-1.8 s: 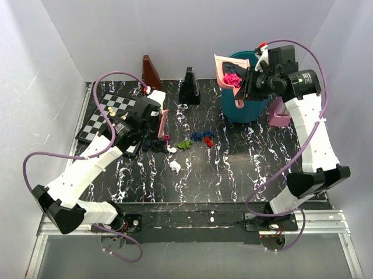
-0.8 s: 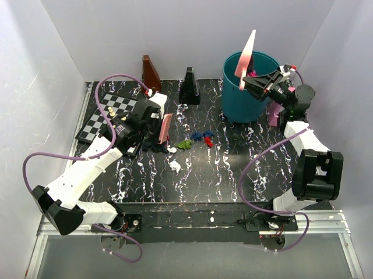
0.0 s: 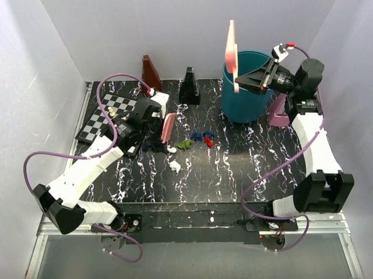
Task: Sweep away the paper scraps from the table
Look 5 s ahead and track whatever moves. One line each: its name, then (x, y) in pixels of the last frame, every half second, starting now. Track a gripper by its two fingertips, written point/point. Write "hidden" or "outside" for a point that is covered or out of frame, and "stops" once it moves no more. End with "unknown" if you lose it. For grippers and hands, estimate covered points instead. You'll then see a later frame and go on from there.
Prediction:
pink dustpan: (232, 54) (219, 125) (218, 148) (216, 161) (214, 157) (212, 156) (210, 155) (211, 151) (207, 129) (205, 98) (224, 80)
pink hand brush: (167, 128) (167, 121) (177, 119) (181, 119) (193, 119) (199, 128) (204, 134) (192, 113) (165, 114) (157, 124) (160, 130)
blue paper scrap: (197, 136) (197, 136) (197, 136) (197, 136) (198, 137) (203, 142) (206, 146) (208, 142) (202, 121) (199, 95) (220, 80)
blue paper scrap: (208, 134) (208, 134) (208, 134) (208, 134) (208, 134) hidden hidden (215, 137) (212, 117) (213, 94) (234, 82)
red paper scrap: (208, 142) (208, 142) (208, 142) (208, 142) (209, 143) (212, 147) (214, 151) (215, 146) (210, 126) (209, 101) (229, 87)
robot's left gripper: (160, 133)/(161, 133) (161, 126)/(162, 126) (174, 118)/(175, 118) (179, 118)/(180, 118) (188, 120)/(189, 121) (195, 127)/(195, 128) (201, 131)/(201, 132) (188, 118)/(189, 119) (152, 123)/(153, 123) (147, 134)/(148, 134) (152, 136)/(153, 137)
robot's right gripper: (235, 79)/(235, 81) (227, 145)/(230, 145) (233, 168)/(237, 167) (230, 173)/(235, 172) (228, 167)/(231, 165) (225, 164)/(228, 162) (224, 163)/(228, 161) (227, 163)/(231, 161) (221, 148)/(225, 146) (214, 115)/(219, 114) (231, 99)/(236, 100)

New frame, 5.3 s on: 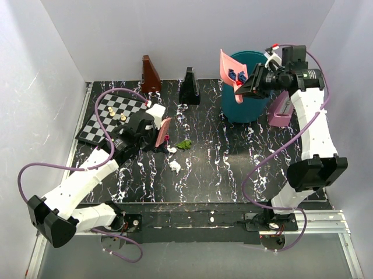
pink dustpan: (233, 73) (241, 63) (245, 61) (237, 61) (218, 96) (209, 149) (205, 173) (195, 182) (190, 181) (189, 177) (188, 172)
pink hand brush: (162, 132) (163, 133) (163, 133) (163, 133) (158, 129) (153, 129) (150, 138) (153, 146) (153, 143) (154, 139) (162, 140)
blue paper scrap: (232, 74) (246, 69) hidden hidden hidden hidden hidden hidden hidden hidden hidden
blue paper scrap: (242, 77) (249, 73) hidden hidden hidden hidden hidden hidden hidden hidden hidden
red paper scrap: (239, 82) (248, 77) hidden hidden hidden hidden hidden hidden hidden hidden hidden
small white paper scrap: (172, 149) (172, 149) (172, 149) (172, 149) (172, 149) (172, 149) (172, 149) (174, 151) (179, 152) (183, 152) (184, 151)
small magenta paper scrap: (166, 138) (166, 138) (166, 138) (166, 138) (166, 138) (166, 138) (166, 138) (170, 139) (173, 140) stops
black paper scrap: (159, 146) (159, 146) (159, 146) (159, 146) (159, 146) (159, 146) (159, 146) (164, 148) (170, 151) (173, 152) (174, 152)
small dark paper scrap: hidden hidden hidden hidden hidden (147, 145) (148, 146) (156, 151) (163, 155) stops
robot's left gripper: (154, 139)/(155, 139) (154, 139)/(156, 140) (154, 140)/(156, 140) (155, 140)/(156, 140) (149, 135)/(150, 136) (142, 131)/(143, 131) (145, 137)/(145, 138) (153, 145)/(154, 145) (156, 142)/(157, 142) (154, 135)/(155, 136) (163, 136)/(164, 137)
robot's right gripper: (236, 92)/(239, 94) (243, 83)/(243, 86) (249, 76)/(247, 79) (245, 81)/(244, 84) (220, 122)/(222, 122) (225, 166)/(229, 165) (222, 187)/(226, 184) (214, 192)/(217, 189) (207, 188)/(210, 184) (208, 187)/(211, 184) (205, 181)/(208, 179)

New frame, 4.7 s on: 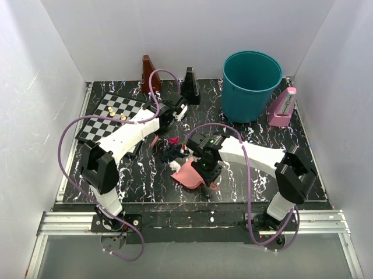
pink dustpan: (190, 175) (188, 170) (188, 166) (190, 165) (190, 158) (197, 125) (224, 84) (233, 72) (232, 63) (242, 57) (245, 57)
pink hand brush: (156, 138) (165, 142) (173, 145) (172, 137) (150, 122) (149, 128) (150, 129) (152, 130) (153, 131) stops
white paper scrap: (175, 167) (176, 165) (184, 166) (188, 168) (191, 163) (196, 133) (222, 91) (232, 78) (235, 69) hidden hidden
small white paper scrap: (184, 151) (186, 151) (190, 151) (194, 150) (197, 143) (199, 121) hidden hidden hidden hidden hidden
small magenta paper scrap: (173, 141) (176, 143) (182, 149) (187, 150) (188, 143) (197, 112) (236, 74) hidden hidden (254, 71) hidden
black paper scrap: (173, 152) (175, 153) (179, 158) (185, 160) (186, 154) (194, 123) (225, 81) (236, 70) (242, 63) (251, 61) hidden
robot's left gripper: (158, 135)/(159, 136) (166, 138)/(167, 139) (171, 146)/(172, 146) (171, 141)/(172, 142) (145, 124)/(146, 125) (143, 135)/(145, 135) (144, 137)/(145, 137) (145, 137)/(147, 138) stops
robot's right gripper: (208, 185)/(211, 182) (205, 179)/(208, 177) (206, 176)/(209, 173) (206, 174)/(209, 171) (209, 172)/(212, 169) (211, 144)/(215, 142) (233, 102)/(238, 102) (238, 92)/(242, 93) (237, 83)/(239, 85) (244, 78)/(243, 81) (246, 80)/(244, 83)

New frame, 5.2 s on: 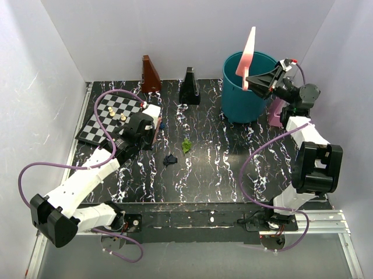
pink dustpan: (247, 57) (247, 69) (249, 60) (225, 68) (209, 142) (210, 159) (208, 167) (200, 171) (188, 174) (186, 175) (193, 175)
pink hand brush: (155, 131) (156, 131) (156, 132) (156, 131) (159, 122) (164, 125) (160, 135) (158, 136) (150, 142) (151, 148) (156, 142)
small blue paper scrap: (160, 126) (160, 126) (160, 126) (160, 126) (160, 126) hidden hidden (173, 139) stops
robot's left gripper: (148, 139)/(149, 139) (148, 139)/(149, 139) (148, 140)/(149, 140) (148, 139)/(149, 140) (146, 126)/(147, 127) (153, 124)/(154, 125) (167, 134)/(167, 135) (157, 125)/(158, 126) (152, 140)/(153, 141) (153, 143)/(154, 144) (167, 149)/(168, 149)
robot's right gripper: (247, 78)/(245, 80) (245, 88)/(243, 90) (248, 79)/(246, 81) (227, 94)/(229, 94) (219, 160)/(223, 159) (225, 177)/(229, 175) (224, 182)/(228, 179) (218, 186)/(221, 184) (208, 187)/(211, 184) (202, 185)/(206, 182) (219, 184)/(222, 181)

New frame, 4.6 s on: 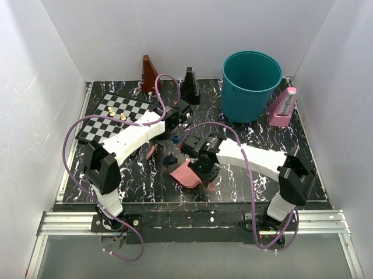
pink dustpan: (188, 175) (194, 175) (200, 176) (197, 173) (195, 168) (195, 167) (196, 168) (198, 167) (196, 154) (201, 120) (216, 80)
pink hand brush: (153, 150) (157, 141) (161, 132) (169, 122) (170, 126) (172, 136) (184, 146) (183, 139) (161, 129) (147, 129) (147, 128)
green paper scrap: hidden hidden (186, 146) (186, 146) (186, 146) (186, 146) hidden hidden (200, 135) (209, 114) (225, 81)
small dark paper scrap: (170, 160) (176, 160) (182, 161) (182, 160) (182, 159) (183, 161) (188, 166) (192, 168) (191, 158) (196, 125) (211, 83)
small blue paper scrap: (173, 139) (173, 139) (173, 139) (173, 139) (174, 139) (179, 143) (189, 155) (195, 160) (195, 148) (202, 115) (218, 76)
robot's left gripper: (155, 145)/(156, 146) (171, 147)/(172, 147) (165, 128)/(166, 128) (161, 124)/(162, 125) (168, 124)/(169, 125) (177, 139)/(178, 140) (186, 146)/(187, 147) (183, 136)/(184, 137) (150, 126)/(151, 126) (140, 140)/(141, 140) (141, 137)/(142, 137)
robot's right gripper: (206, 185)/(210, 182) (220, 185)/(223, 182) (219, 187)/(222, 184) (214, 185)/(217, 183) (211, 177)/(214, 175) (211, 176)/(214, 174) (214, 177)/(217, 174) (214, 176)/(217, 174) (215, 171)/(218, 169) (213, 136)/(217, 134) (225, 101)/(229, 101)

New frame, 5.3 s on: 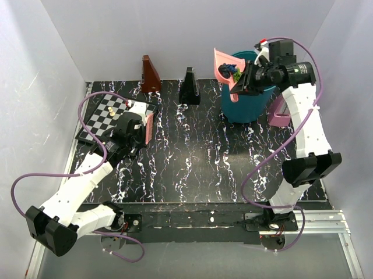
pink dustpan: (229, 70) (235, 61) (241, 59) (246, 61) (246, 67) (248, 88) (274, 120) (283, 126) (286, 129) (273, 132) (233, 142)
pink hand brush: (148, 128) (150, 130) (151, 130) (152, 131) (156, 133) (180, 141) (228, 139) (241, 137) (225, 140) (179, 134) (166, 116)
green paper scrap: (237, 74) (240, 68) (244, 68) hidden hidden hidden hidden hidden hidden hidden hidden
small dark paper scrap: (224, 71) (236, 62) hidden hidden hidden hidden hidden hidden hidden hidden hidden
small blue paper scrap: (230, 68) (239, 60) (247, 63) hidden hidden hidden hidden hidden hidden hidden hidden
robot's left gripper: (142, 137)/(143, 137) (144, 138)/(145, 138) (145, 139)/(146, 139) (145, 139)/(146, 139) (145, 139)/(147, 139) (171, 146)/(172, 146) (219, 140)/(220, 140) (231, 137)/(232, 137) (213, 140)/(214, 139) (172, 136)/(173, 136) (157, 119)/(159, 119)
robot's right gripper: (231, 91)/(235, 92) (230, 82)/(232, 84) (236, 81)/(235, 84) (243, 81)/(241, 83) (240, 86)/(240, 88) (243, 122)/(245, 122) (267, 145)/(271, 146) (267, 151)/(270, 152) (269, 152)/(272, 154) (261, 155)/(265, 157) (234, 162)/(238, 162)

